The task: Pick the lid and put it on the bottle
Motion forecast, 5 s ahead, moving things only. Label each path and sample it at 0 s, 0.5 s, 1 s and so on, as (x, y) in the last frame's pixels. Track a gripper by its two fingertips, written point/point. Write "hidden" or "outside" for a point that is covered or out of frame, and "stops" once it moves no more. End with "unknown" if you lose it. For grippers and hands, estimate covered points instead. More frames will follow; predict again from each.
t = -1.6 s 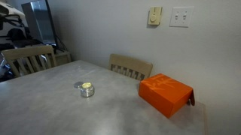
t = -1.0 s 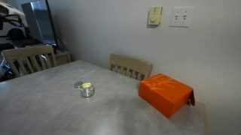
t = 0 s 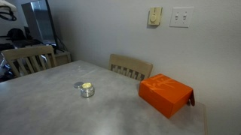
gripper: outside outside outside outside (13, 53)/(5, 46) (36, 59)/(28, 53) (39, 59)/(33, 53) (41, 73)/(38, 68) (52, 87)/(51, 80) (61, 86)/(60, 79) (71, 81)/(69, 75)

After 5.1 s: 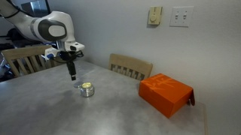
silver metal lid: (79, 85) (79, 85) (79, 85) (79, 85) (79, 85) (79, 85) (80, 85) (81, 83) (84, 76) (81, 77) (78, 78)
gripper: (74, 79)/(71, 74) (78, 76)/(75, 71) (77, 81)/(74, 76) (75, 87)/(72, 81) (75, 89)/(73, 83) (79, 90)/(77, 83) (80, 89)/(79, 83) (80, 88)/(79, 83) (85, 78)/(83, 74) (81, 73)/(79, 69) (78, 80)/(77, 76)

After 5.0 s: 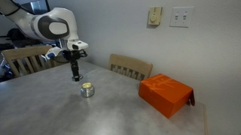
silver metal lid: (78, 78) (80, 80) (83, 83) (86, 84) (88, 82) (88, 82) (88, 82) (86, 81) (85, 82) (84, 83) (85, 84)
gripper: (78, 80)/(77, 76) (81, 86)/(80, 80) (84, 87)/(83, 81) (86, 87)/(86, 81) (88, 86)/(88, 80) (88, 85)/(87, 80) (88, 86)/(88, 80) (87, 85)/(86, 79) (85, 85)/(84, 79) (84, 87)/(83, 81) (85, 88)/(84, 82)

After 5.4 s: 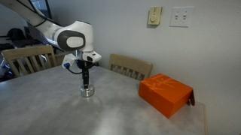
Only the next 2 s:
gripper: (86, 88)/(86, 82) (89, 87)/(88, 82) (88, 88)/(86, 83) (89, 83)/(88, 77) (84, 67)/(83, 61)

